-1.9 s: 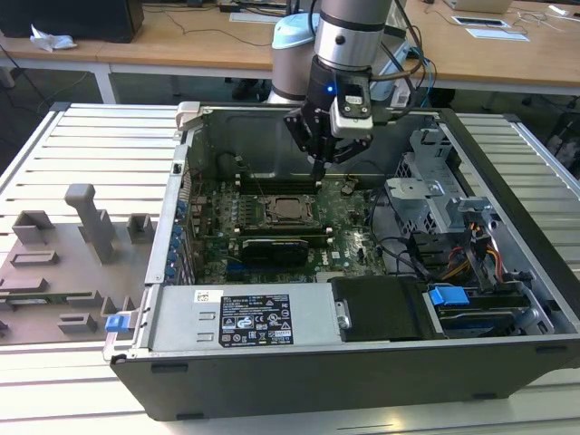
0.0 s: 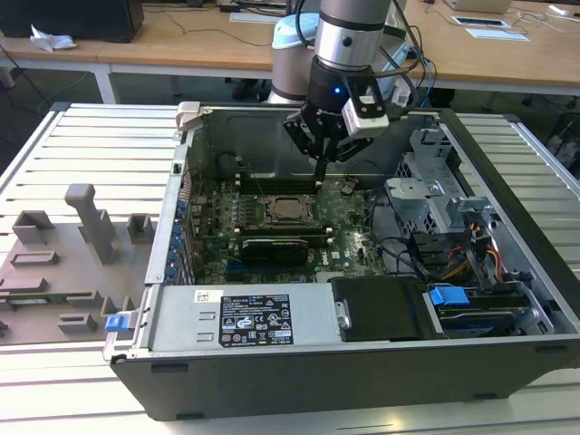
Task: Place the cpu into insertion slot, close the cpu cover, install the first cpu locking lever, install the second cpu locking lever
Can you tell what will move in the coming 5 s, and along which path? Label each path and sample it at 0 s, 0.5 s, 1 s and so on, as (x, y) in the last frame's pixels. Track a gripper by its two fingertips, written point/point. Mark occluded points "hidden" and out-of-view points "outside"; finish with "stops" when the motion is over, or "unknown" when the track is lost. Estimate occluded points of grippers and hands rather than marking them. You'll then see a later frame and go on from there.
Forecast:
gripper: (319, 180)/(319, 180) (319, 180)/(319, 180) (320, 180)/(319, 180) (320, 180)/(320, 180) (321, 180)/(320, 180) (321, 180)/(321, 180) (320, 175)/(320, 175) (317, 174)/(317, 174) (305, 174)/(305, 174) (290, 174)/(289, 174) (279, 174)/(278, 174)

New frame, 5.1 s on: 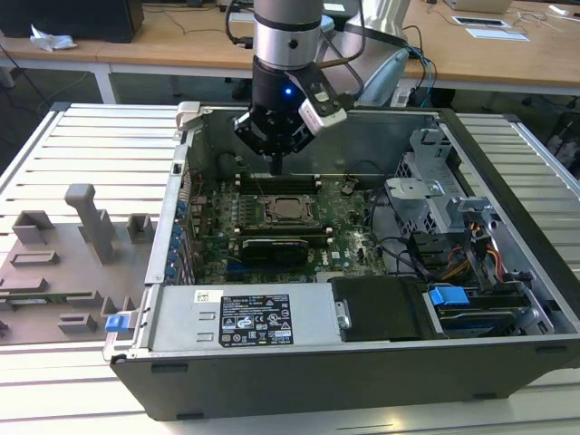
thin metal cpu locking lever: (257, 184) (257, 184) (257, 184) (257, 184) (257, 184) (257, 184) (259, 184) (261, 184) (263, 183) (265, 183) (274, 185)
gripper: (277, 174)/(276, 174) (267, 174)/(267, 174) (258, 174)/(258, 174) (253, 175)/(253, 175) (248, 172)/(248, 172) (244, 169)/(243, 170) (244, 172)/(243, 172) (249, 172)/(249, 172) (254, 173)/(254, 173) (261, 173)/(261, 173) (267, 174)/(266, 174)

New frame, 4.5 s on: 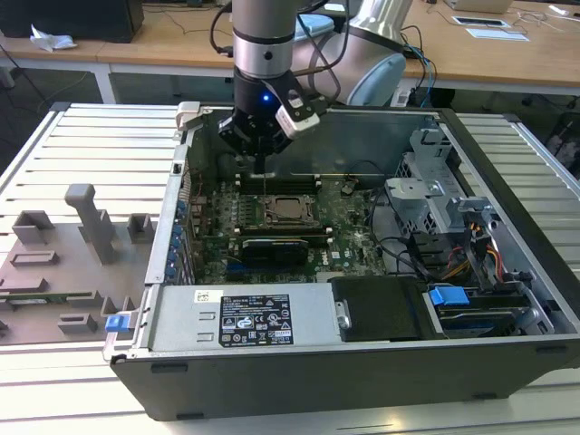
thin metal cpu locking lever: (265, 183) (274, 185) (284, 188) stops
gripper: (261, 173)/(261, 173) (267, 174)/(266, 174) (271, 175)/(270, 175) (271, 177)/(271, 177) (271, 177)/(271, 177) (271, 179)/(270, 179) (271, 182)/(270, 182) (270, 186)/(270, 186) (270, 190)/(270, 190) (275, 189)/(274, 189) (283, 189)/(282, 189)

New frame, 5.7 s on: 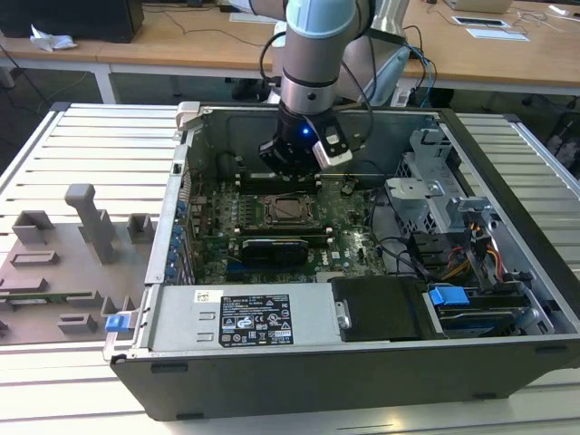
gripper: (294, 191)/(293, 191) (296, 192)/(296, 192) (297, 194)/(297, 194) (298, 195)/(297, 195) (298, 191)/(298, 191) (298, 194)/(298, 194) (299, 201)/(299, 201) (301, 208)/(300, 208) (301, 207)/(300, 207) (301, 204)/(301, 204) (301, 202)/(301, 202)

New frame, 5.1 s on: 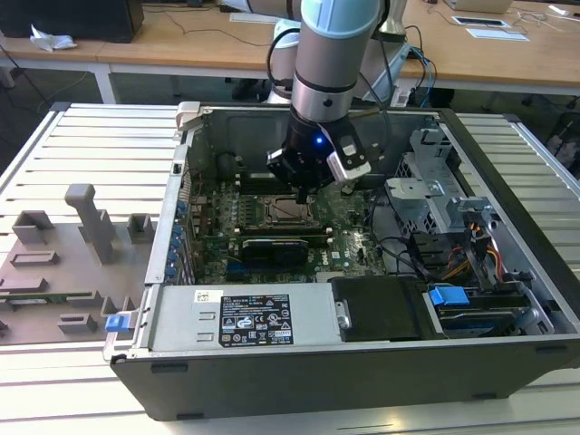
gripper: (301, 202)/(301, 201) (302, 200)/(301, 200) (302, 198)/(301, 198) (302, 196)/(302, 195) (303, 190)/(302, 190) (303, 187)/(303, 187) (303, 187)/(303, 187) (303, 187)/(303, 187) (303, 189)/(303, 189) (304, 192)/(304, 192) (305, 200)/(305, 200)

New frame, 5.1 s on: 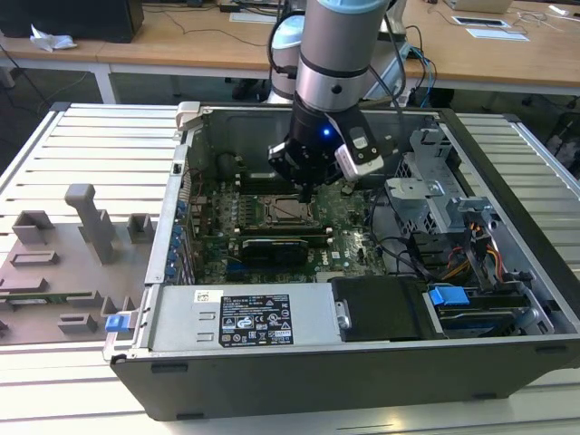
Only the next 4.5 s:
gripper: (305, 201)/(305, 201) (306, 208)/(306, 208) (306, 209)/(306, 209) (304, 205)/(304, 205) (302, 209)/(302, 209) (301, 215)/(301, 215) (301, 219)/(301, 219) (299, 222)/(298, 222) (284, 224)/(284, 224) (270, 224)/(270, 224)

